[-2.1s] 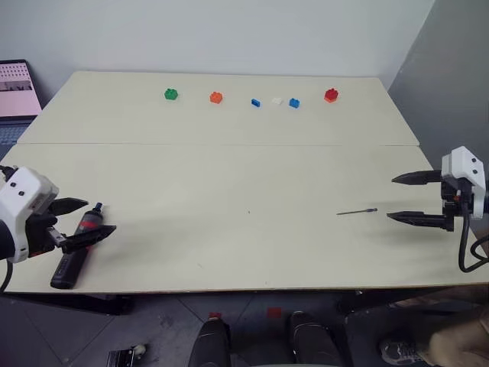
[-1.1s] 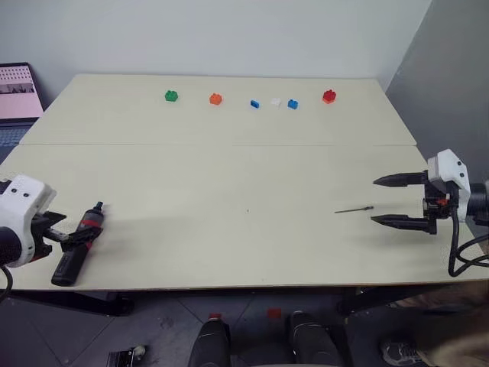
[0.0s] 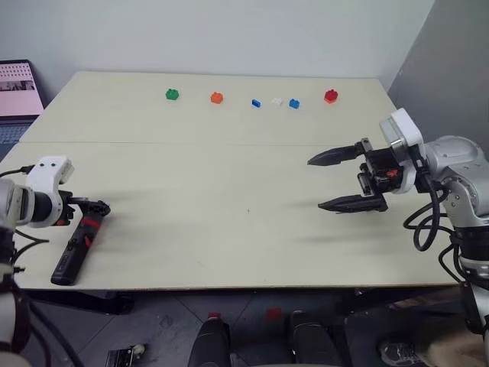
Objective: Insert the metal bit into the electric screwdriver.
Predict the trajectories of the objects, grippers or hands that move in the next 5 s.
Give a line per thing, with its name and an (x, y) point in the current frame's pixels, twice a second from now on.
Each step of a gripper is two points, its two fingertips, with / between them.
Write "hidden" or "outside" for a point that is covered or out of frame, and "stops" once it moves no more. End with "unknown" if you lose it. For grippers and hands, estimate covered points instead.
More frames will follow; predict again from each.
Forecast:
black electric screwdriver: (79, 247) (79, 247) (79, 247) (79, 247) (79, 247) (79, 247) (79, 247) (95, 237) (177, 192) (257, 165) (251, 173)
left gripper: (88, 216)/(110, 209) (91, 216)/(113, 215) (88, 216)/(110, 219) (83, 215)/(105, 218) (84, 212)/(107, 216) (89, 208)/(113, 212) (86, 209)/(107, 213) (102, 201)/(123, 205) (181, 161)/(201, 168) (259, 136)/(277, 144) (249, 146)/(266, 155)
right gripper: (307, 163)/(318, 206) (300, 166)/(313, 209) (298, 166)/(312, 211) (296, 169)/(312, 215) (296, 171)/(312, 217) (296, 172)/(311, 218) (295, 172)/(312, 218) (297, 172)/(313, 219) (312, 167)/(320, 214) (328, 157)/(321, 200) (326, 160)/(319, 202)

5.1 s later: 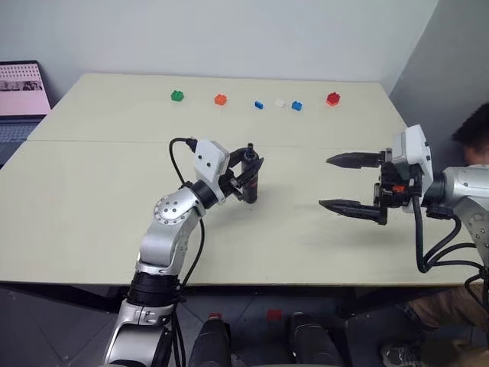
black electric screwdriver: (250, 174) (246, 175) (242, 174) (241, 174) (241, 175) (254, 171) (267, 180) (270, 185) (272, 189) stops
thin metal bit: (357, 211) (357, 211) (357, 211) (351, 209) (340, 198) (326, 157) (312, 110) (304, 101) (298, 105) (288, 116) (280, 127)
left gripper: (248, 148)/(264, 158) (244, 148)/(260, 158) (241, 148)/(257, 157) (239, 148)/(255, 157) (239, 149)/(255, 157) (251, 143)/(268, 151) (267, 152)/(283, 162) (272, 157)/(288, 169) (275, 161)/(290, 174) (277, 164)/(291, 178) (276, 165)/(291, 179)
right gripper: (325, 161)/(319, 202) (338, 177)/(338, 213) (353, 196)/(360, 224) (350, 204)/(353, 215) (342, 195)/(342, 200) (326, 160)/(326, 163) (310, 120)/(309, 123) (300, 112)/(299, 116) (294, 116)/(293, 120) (285, 128)/(284, 131) (278, 137)/(278, 140)

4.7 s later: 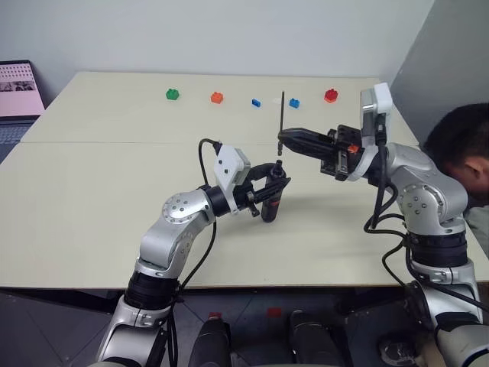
thin metal bit: (281, 124) (280, 130) (279, 135) (278, 138) (277, 135) (279, 132) (279, 131) (279, 138) (278, 145) (279, 147) (282, 149)
left gripper: (277, 164)/(291, 178) (276, 165)/(290, 179) (275, 165)/(290, 179) (275, 166)/(289, 180) (273, 166)/(288, 180) (272, 165)/(288, 180) (275, 168)/(289, 183) (275, 170)/(290, 186) stops
right gripper: (279, 135)/(278, 138) (278, 139)/(277, 142) (276, 143)/(276, 147) (275, 145)/(275, 149) (275, 143)/(275, 147) (277, 140)/(276, 144) (277, 140)/(276, 144) (276, 146)/(276, 150) (276, 152)/(275, 156) (277, 155)/(276, 160) (279, 160)/(278, 165)

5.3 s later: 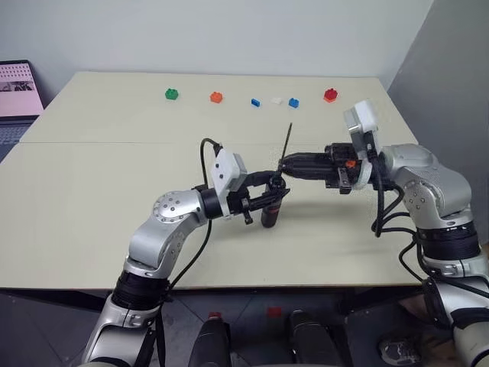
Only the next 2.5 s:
black electric screwdriver: (273, 199) (252, 182) (226, 162) (209, 151) (217, 168) (215, 170)
thin metal bit: (284, 150) (273, 140) (260, 129) (254, 133) (267, 170) (265, 178)
left gripper: (277, 172)/(290, 190) (258, 161)/(272, 176) (235, 146)/(249, 158) (220, 143)/(232, 153) (233, 165)/(241, 181) (202, 152)/(213, 179)
right gripper: (280, 162)/(279, 167) (294, 158)/(290, 180) (317, 152)/(309, 183) (336, 149)/(327, 188) (336, 158)/(326, 197) (337, 160)/(327, 198)

